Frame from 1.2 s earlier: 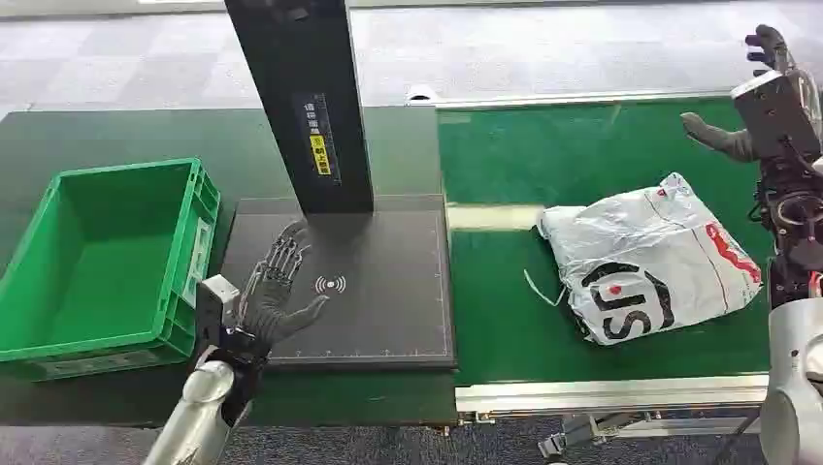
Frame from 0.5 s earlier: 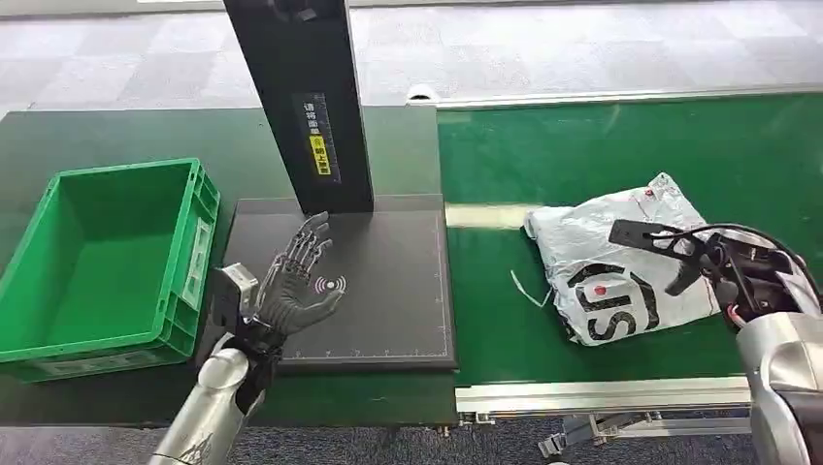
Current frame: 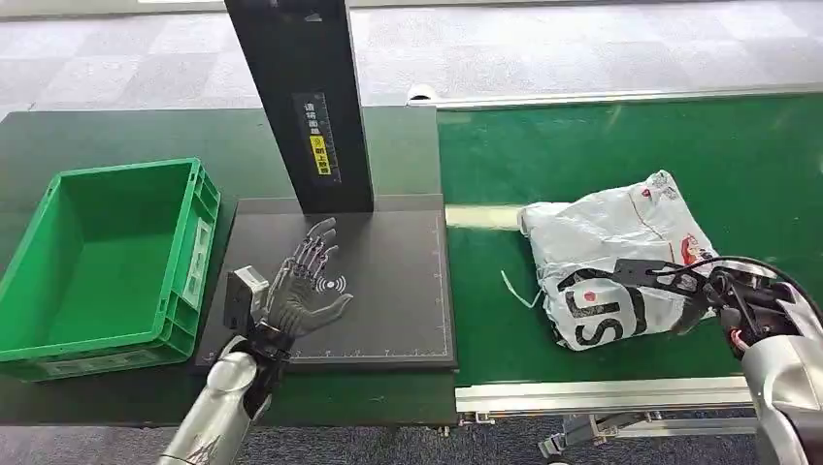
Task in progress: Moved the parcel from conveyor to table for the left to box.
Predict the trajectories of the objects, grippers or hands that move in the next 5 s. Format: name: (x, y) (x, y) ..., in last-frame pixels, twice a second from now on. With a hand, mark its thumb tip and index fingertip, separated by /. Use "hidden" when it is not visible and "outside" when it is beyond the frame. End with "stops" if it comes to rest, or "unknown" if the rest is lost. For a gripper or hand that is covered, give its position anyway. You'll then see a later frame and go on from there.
white SF plastic parcel: (621, 262) (611, 272) (586, 235) (565, 200) (538, 185) (431, 229) (386, 277) (385, 280) (385, 283) (385, 283) (391, 286)
left robot hand: (351, 297)/(336, 230) (355, 298)/(338, 232) (344, 302)/(327, 234) (326, 294)/(300, 227) (263, 247)/(201, 196) (130, 212)/(46, 191) (153, 197)/(75, 172) (185, 204)/(116, 173) (216, 212)/(157, 173) (362, 286)/(338, 216) (416, 328)/(424, 265)
right robot hand: (676, 330)/(673, 285) (656, 321)/(647, 295) (628, 250)/(633, 223) (609, 188)/(622, 159) (586, 180)/(587, 146) (406, 229)/(396, 197) (333, 303)/(320, 281) (361, 267)/(365, 210) (388, 230)/(409, 139) (458, 213)/(492, 136) (476, 228)/(511, 159)

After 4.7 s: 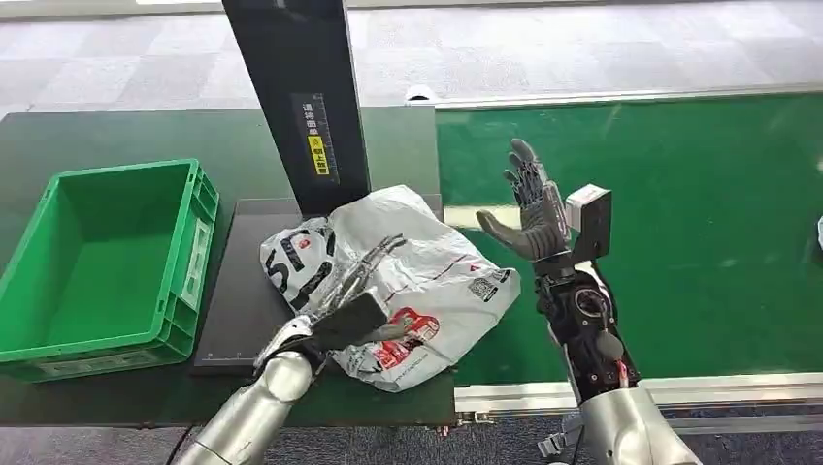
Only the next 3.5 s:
white SF plastic parcel: (385, 283) (395, 289) (372, 273) (321, 254) (226, 232) (159, 231) (148, 218) (131, 225)
white parcel with red print: (821, 234) (819, 239) (817, 241) (814, 243) (811, 245) (806, 247) (802, 249) (797, 252)
left robot hand: (411, 322)/(403, 239) (419, 331)/(438, 283) (389, 297)/(383, 263) (339, 260)/(317, 238) (261, 220)/(234, 207) (216, 200)/(188, 191) (157, 197)/(126, 193) (113, 218)/(77, 217)
right robot hand: (480, 215)/(517, 141) (473, 236)/(507, 171) (475, 244)/(507, 180) (476, 249)/(508, 187) (477, 252)/(508, 189) (473, 257)/(504, 194) (468, 266)/(498, 203) (468, 271)/(498, 207)

